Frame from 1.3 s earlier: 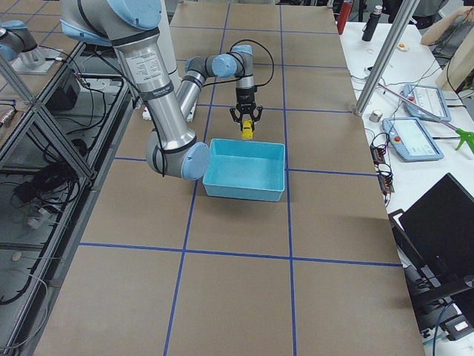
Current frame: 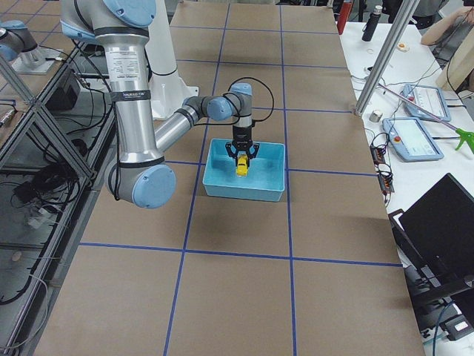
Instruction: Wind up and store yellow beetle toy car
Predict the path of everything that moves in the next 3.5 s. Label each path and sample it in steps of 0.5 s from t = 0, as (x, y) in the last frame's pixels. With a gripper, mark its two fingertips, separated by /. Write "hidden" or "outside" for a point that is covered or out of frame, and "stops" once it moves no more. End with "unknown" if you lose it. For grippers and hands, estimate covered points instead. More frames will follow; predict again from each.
robot's right gripper: (238, 167)/(248, 167) (232, 162)/(251, 163) (248, 161)/(268, 167) (274, 186)/(294, 201) (282, 218)/(288, 244) (282, 226)/(277, 252) (273, 236)/(268, 263) (268, 239)/(263, 266)

